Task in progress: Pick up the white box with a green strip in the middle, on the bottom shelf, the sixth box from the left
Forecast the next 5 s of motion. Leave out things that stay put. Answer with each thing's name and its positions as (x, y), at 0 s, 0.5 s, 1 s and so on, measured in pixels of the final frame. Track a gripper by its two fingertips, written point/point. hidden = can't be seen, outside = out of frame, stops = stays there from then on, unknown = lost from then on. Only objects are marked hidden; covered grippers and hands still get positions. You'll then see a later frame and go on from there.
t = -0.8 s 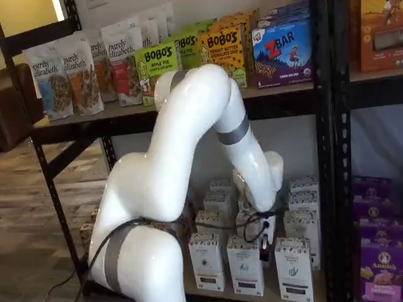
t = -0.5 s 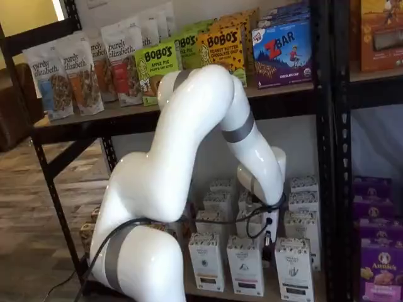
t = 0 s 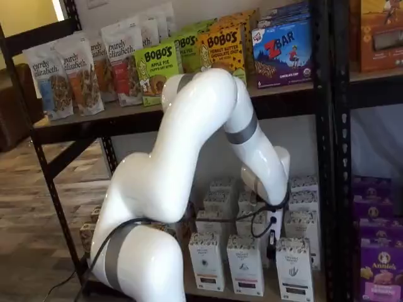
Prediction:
gripper: (271, 256)/(273, 234) (276, 256)/(277, 234) (281, 260)/(282, 239) (286, 262)/(287, 244) (291, 261)/(292, 244) (293, 261)/(293, 243) (294, 261)/(294, 242) (291, 265)/(292, 245) (290, 265)/(290, 248) (288, 265)/(288, 250) (288, 263)/(288, 251)

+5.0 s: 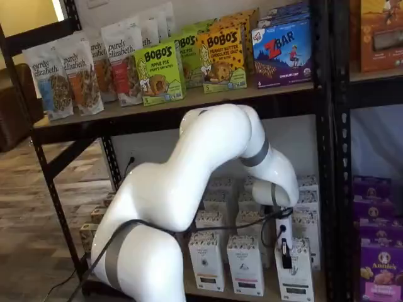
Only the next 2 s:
white box with green strip: (294, 269) (286, 271) (276, 273) (259, 274) (244, 271)
gripper: (288, 263)/(288, 251) (284, 263)/(284, 252) (269, 267)/(270, 255) (253, 267)/(254, 255) (231, 259)/(233, 247)

